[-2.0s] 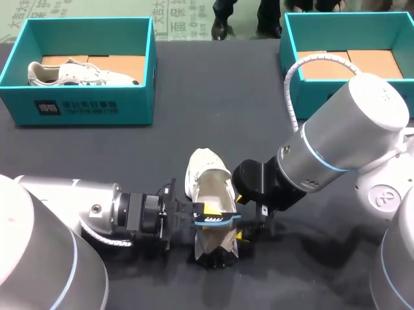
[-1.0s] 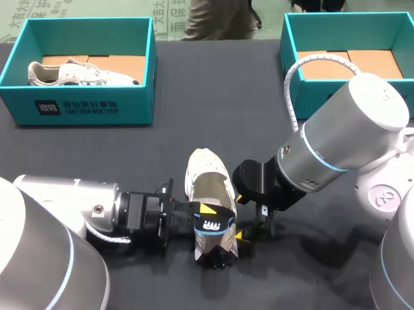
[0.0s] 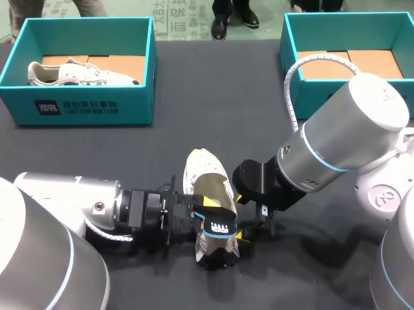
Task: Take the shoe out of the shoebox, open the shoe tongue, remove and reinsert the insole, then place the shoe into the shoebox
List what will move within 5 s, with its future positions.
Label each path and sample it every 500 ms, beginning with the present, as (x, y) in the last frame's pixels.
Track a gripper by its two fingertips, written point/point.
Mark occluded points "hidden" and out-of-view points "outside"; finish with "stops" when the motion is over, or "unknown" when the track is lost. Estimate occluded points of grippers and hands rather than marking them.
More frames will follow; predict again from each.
black insole with blue edge: (217, 222) (217, 220) (215, 214) (211, 205) (211, 202) (211, 203) (210, 200) (209, 200) stops

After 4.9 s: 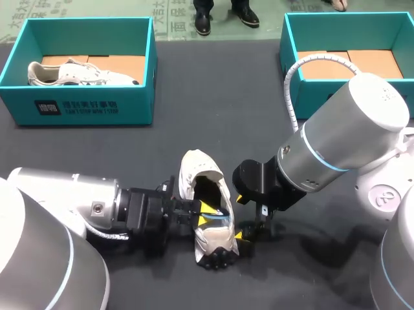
robot's left gripper: (216, 213)/(215, 215) (218, 211)/(217, 213) (223, 207)/(222, 219) (220, 213)/(219, 216) (222, 213)/(221, 217) (222, 207)/(218, 220) (216, 209)/(211, 221) (206, 209)/(199, 222) (198, 204)/(188, 216) (192, 186)/(181, 196) (193, 185)/(180, 192)
robot's right gripper: (239, 238)/(240, 204) (239, 238)/(240, 204) (239, 238)/(240, 204) (239, 238)/(240, 204) (239, 238)/(240, 204) (239, 238)/(240, 204) (239, 238)/(240, 204) (246, 233)/(248, 200) (275, 232)/(273, 199) (286, 230)/(283, 196) (321, 234)/(316, 198)

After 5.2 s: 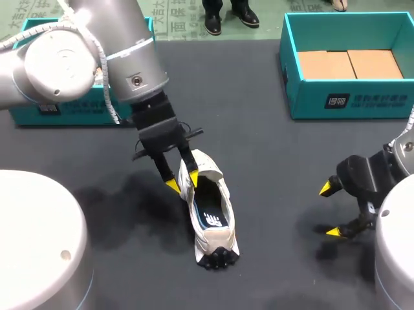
robot's left gripper: (193, 184)/(181, 189) (191, 185)/(190, 185) (195, 185)/(195, 185) (198, 196)/(198, 196) (200, 213)/(200, 213) (203, 224)/(203, 224) (205, 230)/(205, 230) (213, 232)/(213, 232) (212, 238)/(212, 238) (215, 229)/(215, 229) (216, 238)/(216, 238)

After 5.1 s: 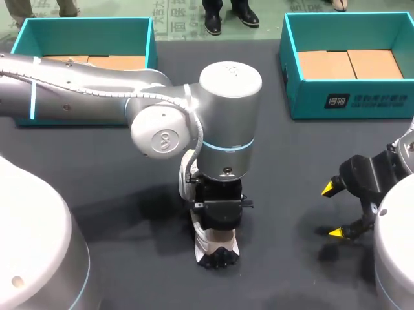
robot's left gripper: (216, 236)/(216, 236) (217, 222)/(217, 222) (215, 215)/(215, 215) (216, 211)/(200, 214) (223, 208)/(187, 215) (224, 210)/(187, 214) (226, 204)/(190, 210) (225, 200)/(189, 206) (220, 180)/(185, 189) (218, 159)/(183, 169) (201, 150)/(186, 153)

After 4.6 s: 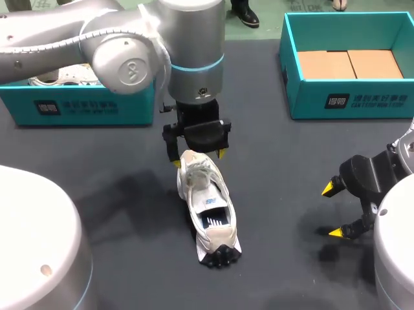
robot's left gripper: (216, 155)/(181, 164) (199, 154)/(189, 156) (204, 164)/(193, 166) (209, 187)/(197, 189) (216, 197)/(203, 199) (217, 202)/(201, 205) (220, 189)/(192, 201) (220, 181)/(188, 203) (213, 190)/(192, 218) (212, 212)/(206, 249) (216, 218)/(217, 256)

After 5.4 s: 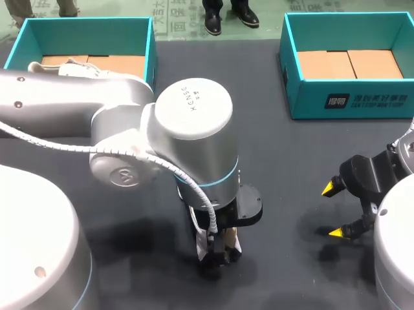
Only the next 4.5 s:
white sneaker: (209, 208) (209, 208) (209, 208) (209, 204) (208, 195) (200, 173) (189, 143) (181, 128) (168, 111) (146, 84)
robot's left gripper: (220, 222)/(224, 259) (223, 232)/(228, 267) (219, 237)/(225, 267) (222, 247)/(224, 257) (220, 241)/(222, 249) (208, 220)/(210, 228) (191, 187)/(191, 195) (175, 164)/(175, 170) (164, 155)/(163, 161) (133, 120)/(132, 127)

